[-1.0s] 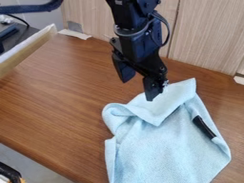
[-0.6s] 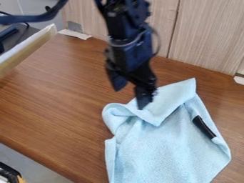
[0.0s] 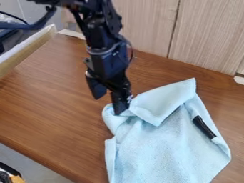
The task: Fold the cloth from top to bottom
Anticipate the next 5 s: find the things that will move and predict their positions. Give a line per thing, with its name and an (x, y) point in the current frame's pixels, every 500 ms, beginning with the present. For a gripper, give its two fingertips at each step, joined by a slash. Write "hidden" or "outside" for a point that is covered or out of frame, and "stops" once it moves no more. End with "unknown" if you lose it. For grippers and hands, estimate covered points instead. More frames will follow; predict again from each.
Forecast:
light blue cloth: (165, 139) (165, 139) (165, 139) (163, 138) (158, 135) (159, 133) (160, 130) (160, 127) stops
black robot gripper: (98, 98)/(117, 113) (93, 110)/(109, 123) (91, 120)/(101, 128) (94, 122)/(97, 124) (92, 104)/(95, 106) (115, 105)/(119, 107) (139, 107)/(142, 109) (162, 108)/(166, 110) (163, 102)/(172, 111) (157, 94)/(173, 112) (152, 81)/(171, 106)

